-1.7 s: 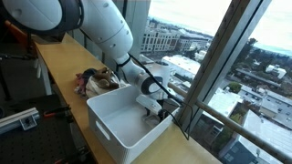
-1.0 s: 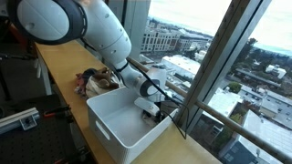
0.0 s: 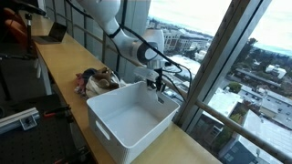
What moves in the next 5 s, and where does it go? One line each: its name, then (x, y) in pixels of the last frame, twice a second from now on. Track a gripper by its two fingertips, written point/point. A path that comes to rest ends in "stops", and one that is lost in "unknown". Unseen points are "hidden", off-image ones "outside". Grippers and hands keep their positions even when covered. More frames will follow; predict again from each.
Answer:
small grey sock: (153, 94) (129, 69) (102, 66) (97, 70) (96, 70) (96, 71) (96, 71) (95, 72) (95, 73) (95, 74) (95, 75)
gripper: (156, 94)/(156, 94) (134, 68)/(134, 68) (103, 66)/(103, 66) (100, 70)/(96, 69) (106, 62)/(95, 60) (109, 67)/(99, 64) (105, 77)/(95, 74) (103, 80)/(93, 77) (103, 78)/(93, 75) (101, 74)/(90, 72) (101, 78)/(91, 76)

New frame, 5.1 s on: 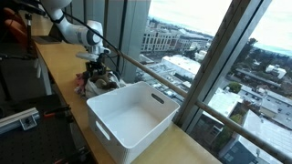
small grey sock: (94, 76) (96, 75) (99, 72) hidden hidden hidden hidden (151, 120) (153, 123) stops
brown plush toy: (103, 82) (103, 81) (104, 79) (127, 58) (150, 36) (166, 24) (156, 51) (135, 115) (133, 118) stops
cream towel: (100, 88) (100, 88) (102, 86) (121, 75) (140, 63) (153, 58) (144, 76) (134, 117) (134, 123) stops
gripper: (101, 79)/(93, 77) (99, 79)/(97, 78) (102, 76)/(100, 75) (120, 56)/(118, 55) (148, 37)/(146, 37) (170, 10)/(167, 11) (161, 41)/(158, 41) (158, 54)/(149, 52) (151, 50)/(138, 46) (126, 70)/(115, 66) (109, 84)/(99, 80)

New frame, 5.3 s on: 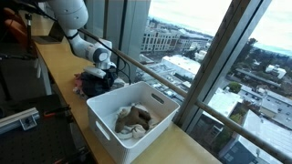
dark blue garment: (98, 83) (97, 84) (99, 83) (109, 74) (119, 66) (129, 48) (142, 21) (165, 3) (178, 6) (188, 7) (213, 3)
purple checkered garment: (96, 90) (96, 90) (97, 90) (106, 85) (116, 80) (126, 70) (137, 54) (152, 42) (160, 52) (166, 52) (184, 46)
reddish pink garment: (80, 82) (80, 82) (80, 81) (92, 77) (103, 73) (109, 62) (121, 47) (134, 37) (141, 36) (149, 35) (160, 34)
gripper: (104, 91)/(94, 87) (102, 92)/(96, 90) (101, 91)/(99, 90) (105, 86)/(104, 85) (118, 70)/(118, 70) (130, 46)/(130, 46) (141, 14)/(141, 14) outside outside outside outside

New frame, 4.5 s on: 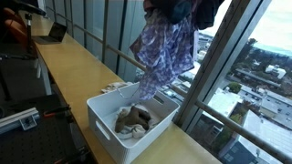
dark blue garment: (186, 7) (212, 3) (237, 1) (245, 2) (220, 6) (193, 25) (165, 59) (145, 86) (135, 102) (134, 113) (133, 118)
purple checkered garment: (165, 52) (183, 47) (199, 42) (203, 41) (189, 49) (174, 74) (151, 100) (138, 115) (135, 122) hidden hidden
reddish pink garment: (149, 35) (159, 34) (169, 33) (173, 33) (165, 38) (154, 56) (140, 83) (137, 98) (139, 102) (138, 99) (137, 98)
gripper: outside outside outside outside outside (193, 15)/(193, 15) (163, 55)/(163, 55) (145, 82)/(145, 82) (136, 96)/(135, 96) (145, 85)/(136, 80) (124, 51)/(111, 48)

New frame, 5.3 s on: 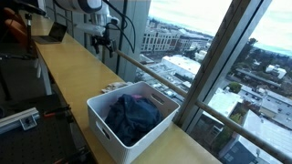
pale pink and white garment: (117, 88) (117, 88) (115, 89) (114, 89) (112, 89) (114, 84) (128, 75) (141, 76) (139, 91) (135, 104) (135, 102)
gripper: (111, 57)/(99, 54) (118, 85)/(105, 83) (122, 94)/(111, 92) (116, 99)/(106, 96) (106, 97)/(102, 96) (104, 88)/(104, 88) (125, 71)/(125, 71) (149, 58)/(149, 58) (138, 78)/(138, 78) (129, 96)/(125, 93) (131, 74)/(119, 68)

